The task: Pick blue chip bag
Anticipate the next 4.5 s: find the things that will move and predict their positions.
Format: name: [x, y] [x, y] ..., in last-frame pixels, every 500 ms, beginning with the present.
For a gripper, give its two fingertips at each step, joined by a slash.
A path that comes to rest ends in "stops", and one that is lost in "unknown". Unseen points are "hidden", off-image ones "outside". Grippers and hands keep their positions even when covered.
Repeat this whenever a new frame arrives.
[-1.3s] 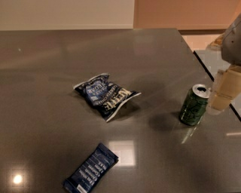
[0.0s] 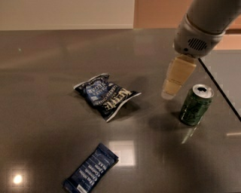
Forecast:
blue chip bag: [105, 96] [105, 96] [105, 96] [105, 96] [105, 96] [105, 96] [105, 93] [104, 91] [107, 82] [109, 74]
robot gripper: [167, 97]/[174, 47] [145, 94]/[156, 47] [130, 98]/[142, 52] [120, 106]/[132, 59] [115, 113]/[127, 66] [112, 113]/[123, 69] [113, 109]/[119, 80] [116, 101]/[119, 86] [119, 90]/[121, 82] [120, 83]/[123, 76]

